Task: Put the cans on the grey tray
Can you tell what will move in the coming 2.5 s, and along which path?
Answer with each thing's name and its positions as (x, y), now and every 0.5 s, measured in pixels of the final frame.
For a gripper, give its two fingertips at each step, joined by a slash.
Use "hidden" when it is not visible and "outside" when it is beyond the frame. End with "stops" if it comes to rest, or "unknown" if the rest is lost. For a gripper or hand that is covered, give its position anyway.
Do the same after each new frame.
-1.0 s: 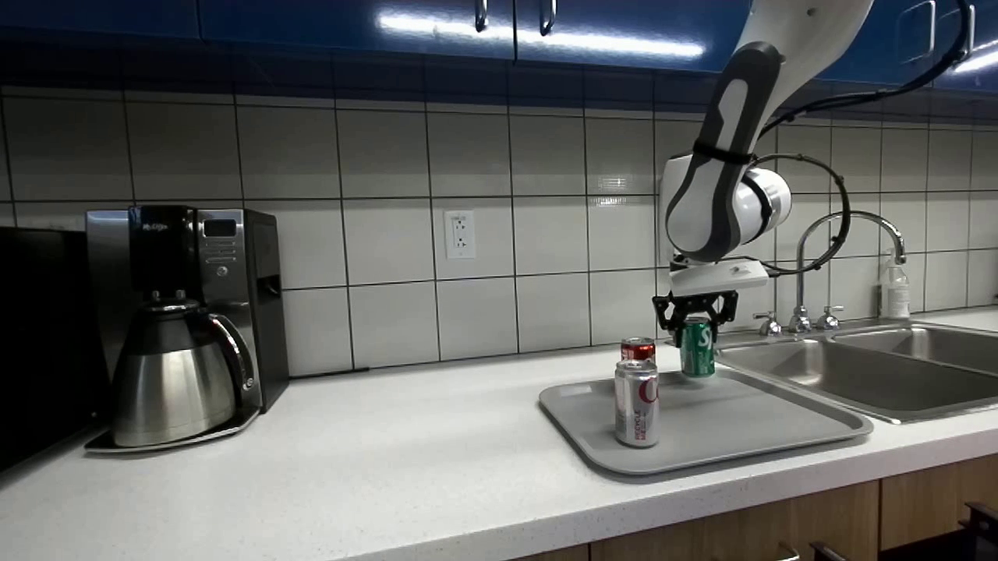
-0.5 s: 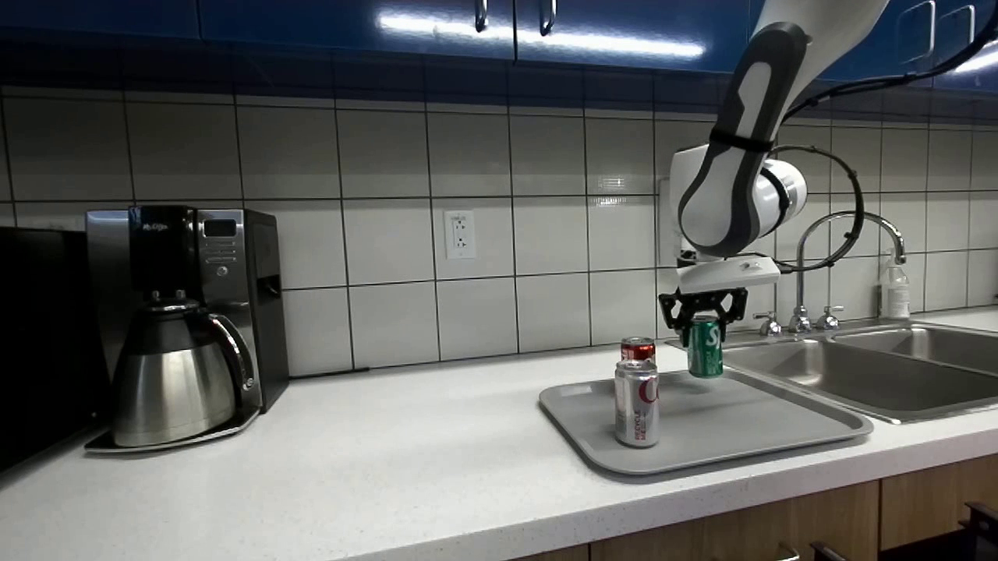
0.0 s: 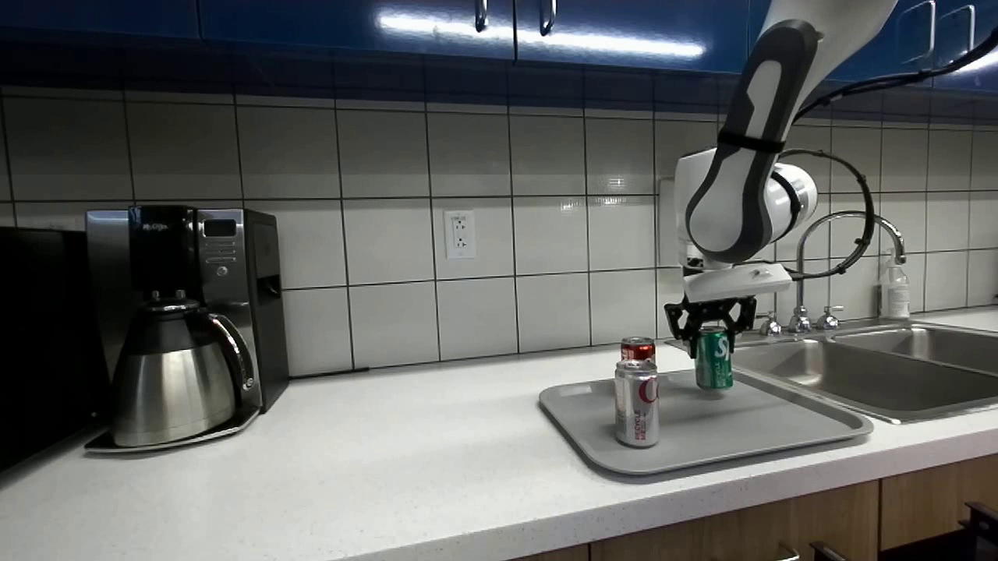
gripper: (727, 350)/(694, 356) (728, 355)/(695, 361) (738, 347)/(689, 357) (732, 327)/(684, 337) (717, 305)/(670, 314) (707, 289)/(660, 297)

